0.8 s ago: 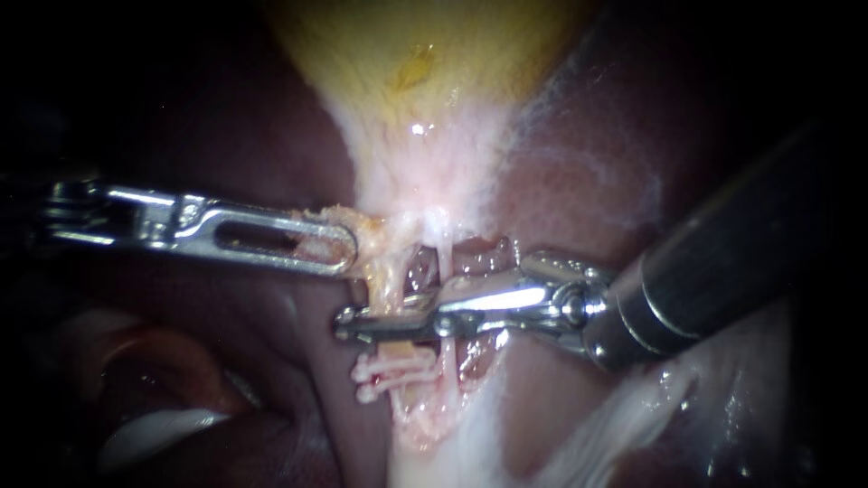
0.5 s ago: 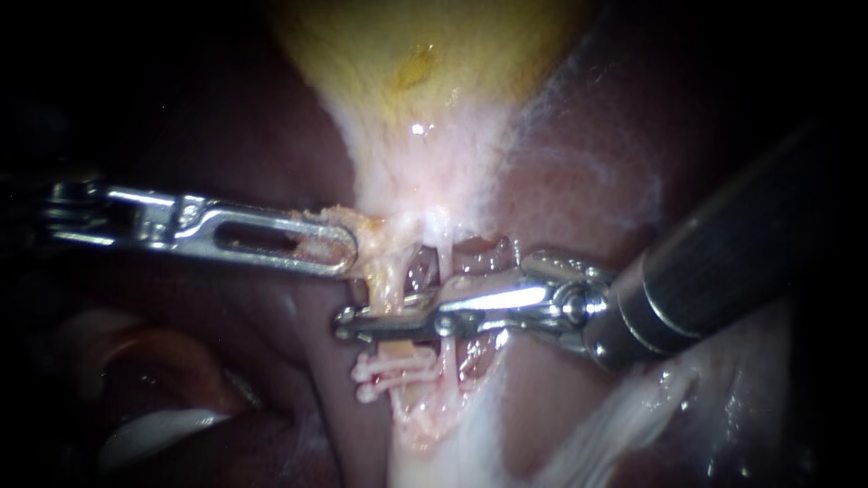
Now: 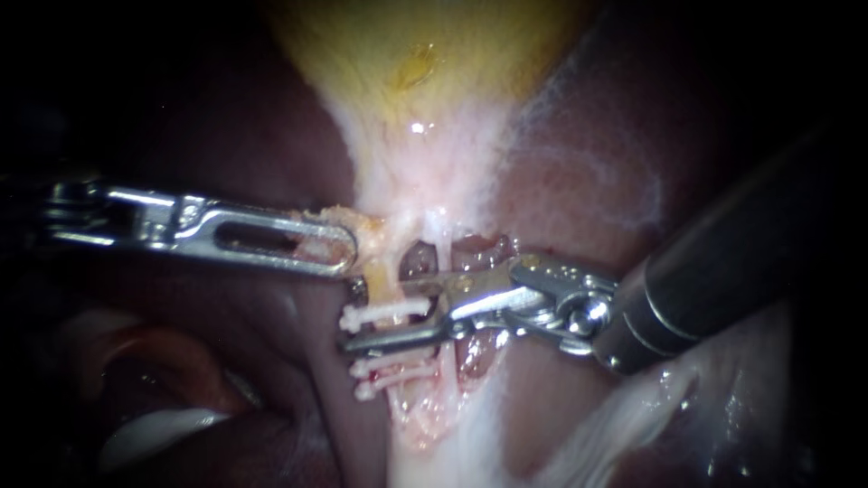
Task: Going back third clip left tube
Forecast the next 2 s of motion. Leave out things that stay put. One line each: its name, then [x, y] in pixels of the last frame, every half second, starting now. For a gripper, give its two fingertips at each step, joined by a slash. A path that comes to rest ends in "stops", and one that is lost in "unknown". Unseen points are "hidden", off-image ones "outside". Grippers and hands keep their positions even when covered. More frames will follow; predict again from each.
white surgical clip: [384, 313] [382, 314] [380, 314] [389, 314] [402, 311]
yellowish tissue tube: [389, 312] [388, 313] [388, 313] [395, 314] [407, 314]
left gripper: [357, 253]/[353, 245] [354, 253]/[350, 245] [354, 253]/[350, 245] [365, 256]/[361, 247] [392, 253]/[387, 244]
right gripper: [351, 287]/[342, 346] [410, 266]/[401, 335] [504, 235]/[502, 315] [548, 226]/[551, 310] [547, 232]/[551, 318]

